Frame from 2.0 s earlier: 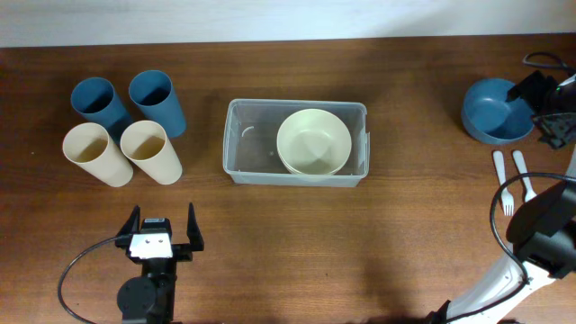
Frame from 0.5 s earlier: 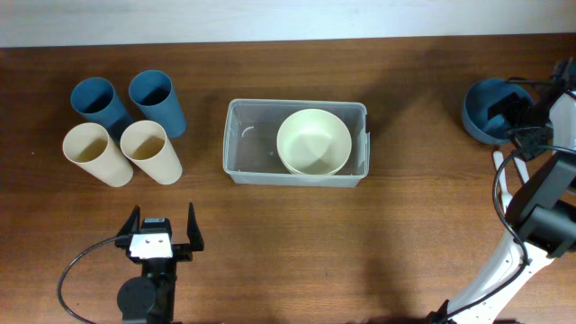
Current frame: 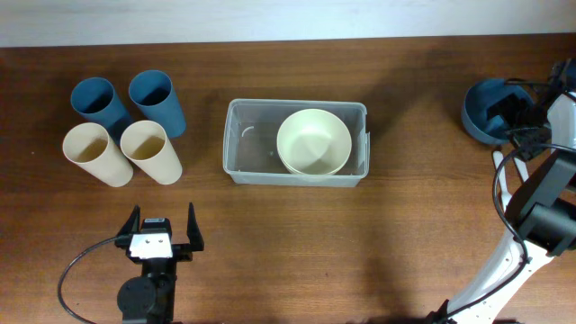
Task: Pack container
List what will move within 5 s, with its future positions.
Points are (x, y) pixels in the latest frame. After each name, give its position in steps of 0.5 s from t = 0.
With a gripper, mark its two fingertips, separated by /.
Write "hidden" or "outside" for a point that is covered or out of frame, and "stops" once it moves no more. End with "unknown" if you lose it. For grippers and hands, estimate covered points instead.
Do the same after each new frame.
blue bowl: (497, 112) (497, 112) (497, 112) (495, 109) (494, 108) (493, 107) (482, 111) (502, 57) (393, 80) (322, 113) (311, 122)
robot's right gripper: (490, 119)/(513, 152) (489, 119)/(514, 150) (486, 123)/(512, 152) (490, 129)/(502, 143) (493, 131)/(502, 142) (497, 133)/(501, 138) (498, 139)/(498, 139) (526, 86)/(526, 86) (423, 97)/(423, 97) (351, 120)/(351, 120) (344, 122)/(344, 122)

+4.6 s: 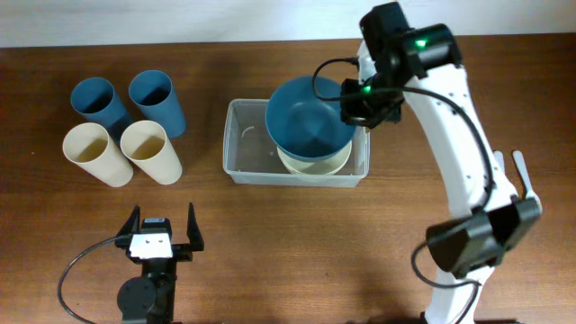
blue bowl: (311, 119) (311, 123) (310, 127) (311, 133) (313, 137) stops
robot's right gripper: (348, 122)/(348, 122) (344, 123)/(344, 123) (344, 124)/(345, 124) (343, 128)/(345, 128) (341, 128)/(347, 129) (344, 129)/(344, 129) (345, 129)/(346, 129) (343, 128)/(355, 129) (346, 132)/(350, 132) (348, 133)/(352, 133) (368, 101)/(413, 107)

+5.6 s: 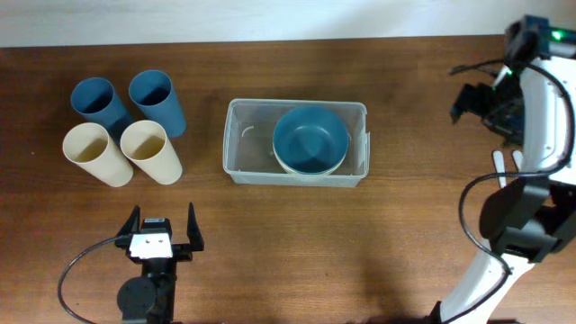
robot's left gripper: (140, 207)/(189, 204) (140, 207)/(189, 204) (140, 207)/(189, 204) (156, 191)/(210, 209) (121, 166)/(188, 187) (155, 143)/(203, 145) (146, 137)/(193, 136) (137, 138)/(185, 132) (148, 156)/(193, 149) (149, 159)/(194, 152) (152, 160)/(195, 154)
robot's right gripper: (456, 124)/(499, 146) (491, 143)/(528, 174) stops

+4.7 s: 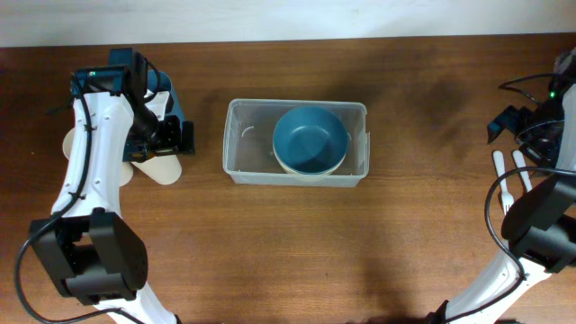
cream cup: (150, 151) (150, 151) (150, 155) (151, 159) (149, 154) (168, 129) (207, 107) (218, 107) (228, 106) (236, 106) (238, 109)
robot's left gripper: (150, 159)/(194, 153) (155, 160)/(194, 155) (167, 157)/(182, 155) (173, 156)/(173, 156) (171, 162)/(171, 162) (183, 120)/(183, 120) (238, 96)/(238, 96) (242, 90)/(242, 90) (255, 104)/(255, 104) (257, 108)/(257, 108) (259, 107)/(259, 107)

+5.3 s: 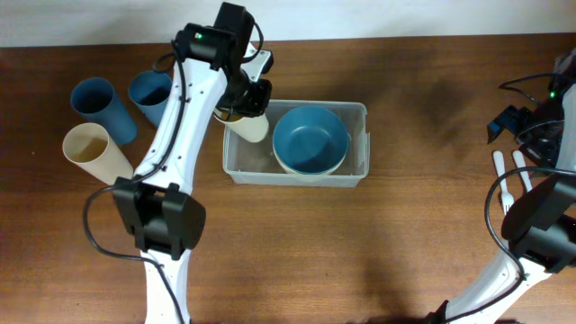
cream cup: (239, 112) (243, 119) (248, 120) (252, 120) stops
robot's left gripper: (259, 112)/(259, 112) (260, 116)/(263, 117) (256, 112)/(269, 114) (253, 99)/(274, 103) (239, 72)/(272, 79) (123, 55)/(185, 52) (76, 135)/(131, 120) (66, 145)/(116, 126) (82, 149)/(129, 134) (90, 149)/(135, 136) (99, 148)/(134, 138)

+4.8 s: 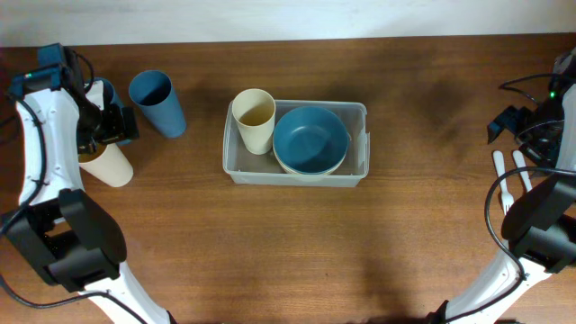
cream cup: (96, 154) (96, 154) (96, 154) (96, 154) (96, 154) (95, 152) (95, 156) (100, 138) (136, 109) (212, 88) (239, 84)
robot's left gripper: (94, 150)/(138, 137) (98, 147)/(134, 137) (101, 150)/(137, 140) (105, 153)/(139, 143) (106, 151)/(134, 143) (115, 146)/(122, 144) (119, 149)/(119, 149) (110, 130)/(110, 130) (166, 78)/(166, 77) (255, 70)/(255, 70) (262, 86)/(262, 86)

